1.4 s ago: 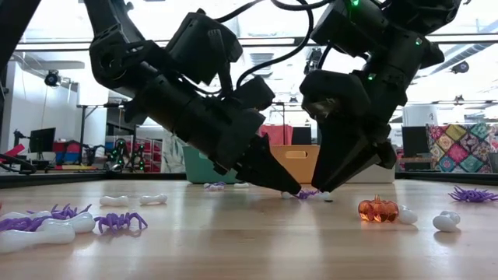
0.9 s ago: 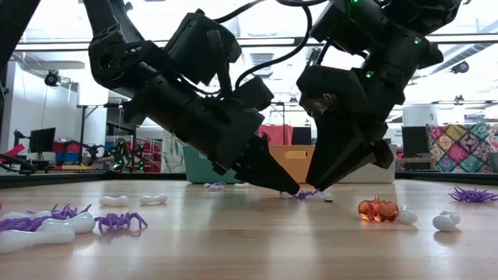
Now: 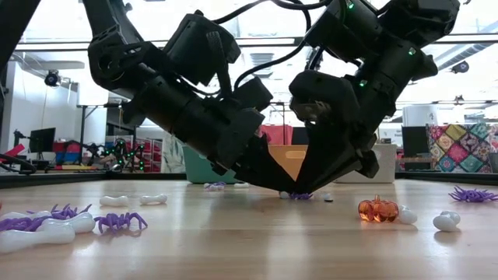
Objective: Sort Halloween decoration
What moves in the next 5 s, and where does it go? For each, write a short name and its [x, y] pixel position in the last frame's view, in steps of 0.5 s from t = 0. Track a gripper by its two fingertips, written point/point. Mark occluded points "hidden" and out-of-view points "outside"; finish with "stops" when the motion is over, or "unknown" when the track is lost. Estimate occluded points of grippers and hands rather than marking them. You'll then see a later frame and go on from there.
purple toy spider: [300, 195] [297, 178] [295, 162] [281, 131] [295, 115] hidden hidden hidden hidden hidden hidden
robot's left gripper: [290, 192]/[292, 192] [292, 173]/[293, 173] [266, 108]/[267, 106] [226, 85]/[226, 83] [224, 89]/[224, 86] [224, 89]/[224, 87] [224, 90]/[224, 87] [224, 90]/[224, 87] [219, 100]/[220, 98] [211, 116]/[212, 114] [198, 140]/[198, 140]
robot's right gripper: [300, 192]/[301, 193] [303, 186]/[303, 186] [300, 162]/[301, 162] [278, 122]/[278, 122] [292, 104]/[292, 104] [343, 131]/[343, 131] [362, 151]/[362, 151] [357, 148]/[361, 147] [342, 109]/[345, 110] [325, 98]/[327, 100] [323, 82]/[323, 85]

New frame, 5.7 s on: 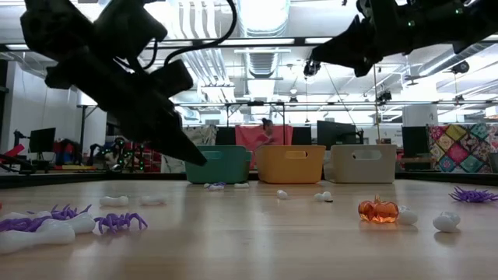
white toy bone: [211, 186] [211, 186] [211, 186] [211, 186] [211, 186] [211, 186] [212, 170] [216, 145] [234, 174] [277, 182] [315, 183]
robot's left gripper: [203, 161]/[204, 162] [204, 165]/[202, 169] [207, 172]/[205, 176] [210, 182]/[208, 185] [210, 184]/[208, 187] [209, 185]/[208, 187] [210, 175]/[210, 175] [212, 124]/[212, 124] [217, 97]/[217, 97] [211, 125]/[211, 125] [219, 125]/[219, 125]
robot's right gripper: [312, 54]/[313, 57] [313, 59]/[314, 62] [315, 66]/[315, 69] [312, 76]/[312, 78] [312, 75]/[312, 78] [312, 75]/[312, 78] [312, 75]/[312, 78] [311, 73]/[311, 76] [310, 70]/[310, 73] [312, 76]/[312, 79] [318, 109]/[320, 111]

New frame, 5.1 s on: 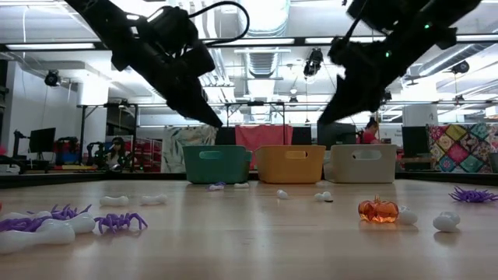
white toy bone: [322, 184] [356, 186] [380, 188] [403, 190] [421, 192] [415, 192] [408, 191] [401, 191] [380, 174] [298, 120] [245, 111]
robot's left gripper: [219, 124]/[219, 124] [230, 105]/[230, 105] [233, 102]/[233, 102] [234, 101]/[234, 101] [234, 100]/[234, 100] [235, 100]/[235, 100] [236, 98]/[236, 98] [238, 96]/[238, 96] [237, 92]/[237, 92] [204, 90]/[204, 90] [178, 103]/[178, 103]
robot's right gripper: [321, 122]/[323, 123] [349, 156]/[347, 155] [375, 167]/[366, 166] [413, 173]/[398, 173] [440, 186]/[424, 186] [429, 194]/[415, 192] [412, 193]/[401, 191] [409, 199]/[404, 197] [381, 175]/[381, 175] [293, 111]/[293, 111] [235, 112]/[235, 112]

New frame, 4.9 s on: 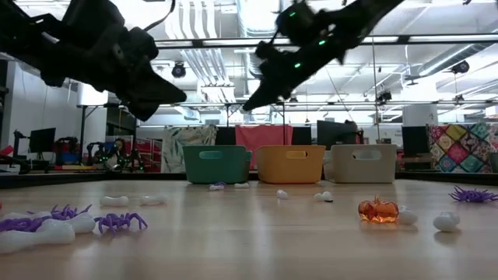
robot's left gripper: [183, 98]/[183, 98] [164, 112]/[164, 112] [165, 113]/[165, 113] [167, 110]/[167, 110] [169, 110]/[169, 110] [176, 96]/[176, 96] [182, 92]/[182, 92] [192, 110]/[192, 110] [187, 129]/[187, 129] [158, 141]/[158, 141] [116, 174]/[116, 174]
robot's right gripper: [245, 108]/[245, 108] [225, 139]/[225, 139] [229, 150]/[229, 150] [227, 149]/[228, 149] [228, 139]/[232, 139] [242, 120]/[245, 121] [280, 98]/[282, 101] [321, 92]/[322, 96] [360, 113]/[359, 117] [364, 114]/[362, 118] [360, 108]/[358, 112]

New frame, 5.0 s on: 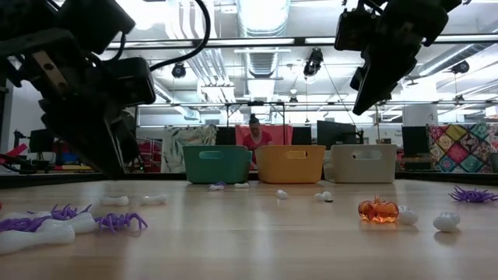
white toy bone: [114, 201] [114, 201] [114, 201] [114, 201] [117, 194] [132, 161] [154, 131] [194, 113] [212, 110] hidden hidden
robot's left gripper: [116, 174]/[116, 174] [103, 182]/[103, 182] [113, 168]/[109, 166] [118, 198]/[103, 196] [117, 211]/[114, 211] [112, 193]/[112, 193] [160, 125]/[160, 125] [194, 110]/[194, 110] [217, 113]/[217, 113] [230, 141]/[230, 141] [229, 154]/[229, 154]
robot's right gripper: [360, 108]/[358, 112] [356, 106]/[354, 110] [354, 105]/[352, 109] [352, 104]/[350, 108] [352, 104]/[350, 108] [352, 104]/[350, 108] [349, 105]/[347, 108] [348, 105]/[346, 108] [346, 104]/[344, 107] stops

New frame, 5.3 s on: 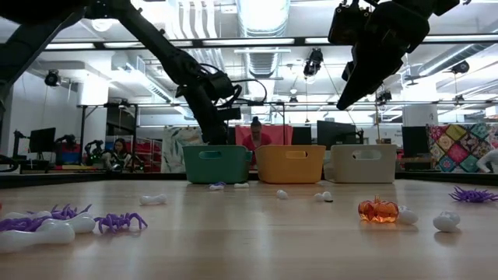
purple toy spider: [473, 195] [473, 195] [473, 195] [473, 195] [473, 195] [473, 195] [473, 195] [473, 195] [471, 195] [465, 195] [459, 195]
robot's left gripper: [230, 159]/[230, 159] [228, 169]/[228, 169] [228, 173]/[228, 173] [228, 172]/[229, 173] [229, 142]/[230, 142] [240, 100]/[240, 100] [238, 92]/[238, 91] [228, 62]/[228, 57] [231, 56]/[231, 51] stops
robot's right gripper: [342, 105]/[340, 107] [341, 104]/[340, 107] [341, 104]/[340, 107] [341, 104]/[340, 107] [341, 104]/[340, 107] [338, 101]/[338, 105] [375, 97]/[375, 103] [479, 129]/[479, 132] outside [482, 187]/[477, 186] [454, 189]/[452, 188]

